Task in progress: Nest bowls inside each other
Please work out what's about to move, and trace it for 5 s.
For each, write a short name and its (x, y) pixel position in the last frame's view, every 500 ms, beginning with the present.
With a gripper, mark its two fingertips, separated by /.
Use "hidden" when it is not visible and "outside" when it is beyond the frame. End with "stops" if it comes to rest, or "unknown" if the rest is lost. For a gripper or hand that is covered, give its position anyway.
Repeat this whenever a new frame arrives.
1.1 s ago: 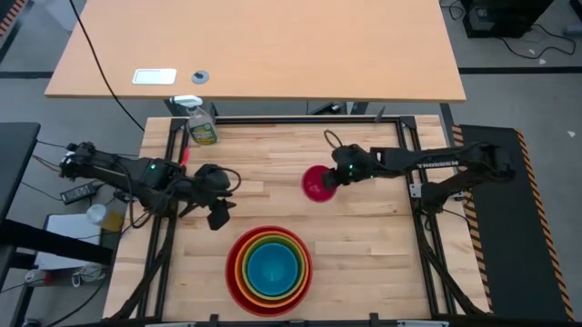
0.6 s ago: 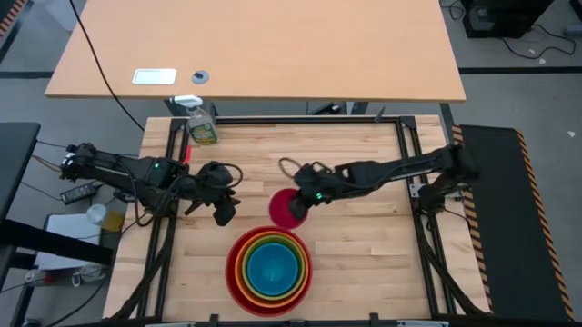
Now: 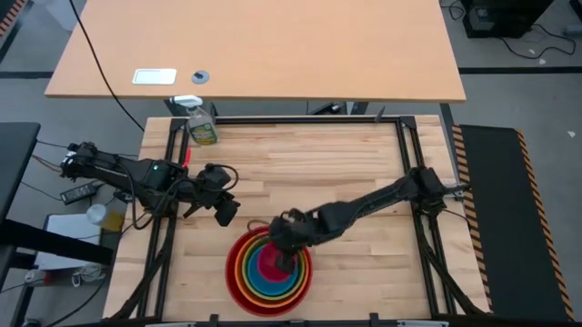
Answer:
small pink bowl: (277, 262) (279, 271) (280, 274) (275, 266) stops
robot's left gripper: (235, 197)/(240, 204) (237, 198)/(243, 204) (245, 205)/(251, 211) (245, 211)/(251, 217) (245, 214)/(250, 221) (242, 231)/(245, 240) (232, 195)/(235, 201) (224, 179)/(225, 182) (225, 183)/(225, 185) (222, 188)/(222, 190) (226, 189)/(226, 190)
robot's right gripper: (275, 245)/(275, 243) (273, 253)/(274, 251) (275, 257)/(275, 254) (275, 262)/(276, 249) (281, 247)/(284, 229) (305, 244)/(308, 226) (330, 219)/(333, 204) (344, 197)/(345, 188) (356, 176)/(358, 171) (359, 168)/(361, 167) (363, 164)/(364, 165)

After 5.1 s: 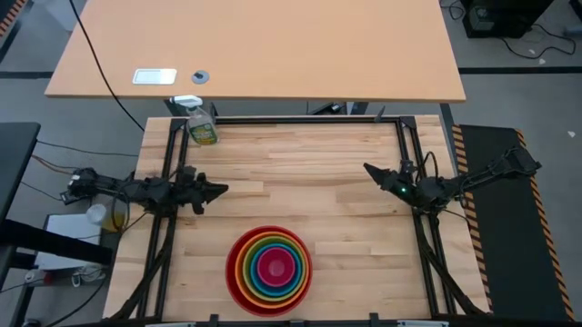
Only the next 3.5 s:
robot's left gripper: (227, 188)/(227, 189) (227, 176)/(227, 176) stops
robot's right gripper: (364, 164)/(364, 164) (359, 172)/(363, 166) stops

